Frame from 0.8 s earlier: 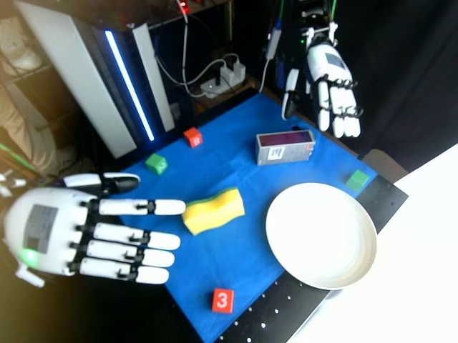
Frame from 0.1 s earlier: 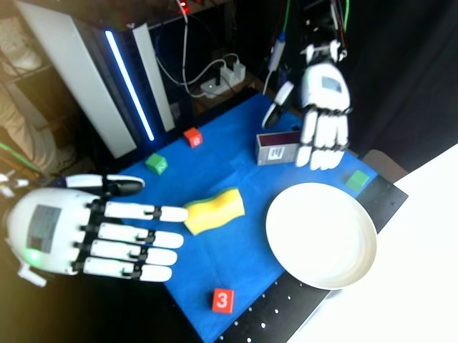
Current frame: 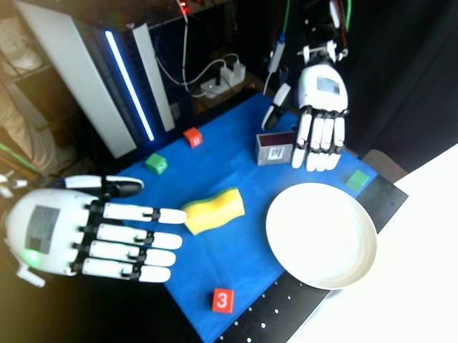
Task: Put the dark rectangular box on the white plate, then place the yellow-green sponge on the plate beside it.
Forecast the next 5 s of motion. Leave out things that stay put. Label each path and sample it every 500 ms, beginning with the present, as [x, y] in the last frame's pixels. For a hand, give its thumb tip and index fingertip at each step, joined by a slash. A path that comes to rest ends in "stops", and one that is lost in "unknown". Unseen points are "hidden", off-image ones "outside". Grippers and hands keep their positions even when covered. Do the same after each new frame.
dark rectangular box: [285, 147] [285, 147] [295, 145] [317, 178] [340, 210] [340, 230] [334, 235] stops
left robot hand: [142, 186]/[186, 217] [143, 189]/[188, 212] [145, 194]/[189, 216] [152, 187]/[198, 213] [159, 179]/[208, 210] [163, 177]/[212, 207] [164, 175]/[214, 203] [166, 173]/[219, 202] [179, 182]/[232, 213] [195, 195]/[233, 222] [210, 200]/[231, 216]
right robot hand: [264, 129]/[296, 167] [279, 132]/[287, 155] [287, 127]/[301, 143] [308, 155]/[334, 179] [329, 184]/[366, 216] [329, 185]/[390, 222] [307, 152]/[381, 179] [285, 113]/[353, 121] [278, 98]/[341, 95] stops

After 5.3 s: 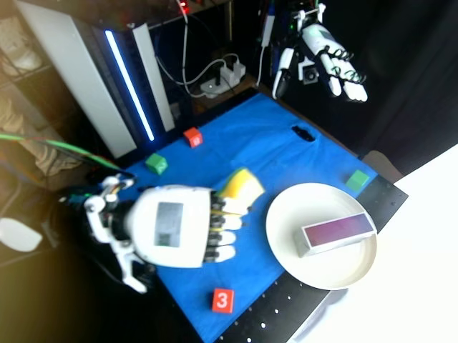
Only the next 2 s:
yellow-green sponge: [235, 199] [298, 181] [305, 190] [306, 198] [306, 198]
left robot hand: [223, 197]/[247, 210] [288, 184]/[314, 190] [295, 177]/[361, 201] [290, 162]/[379, 181] [250, 143]/[333, 154]

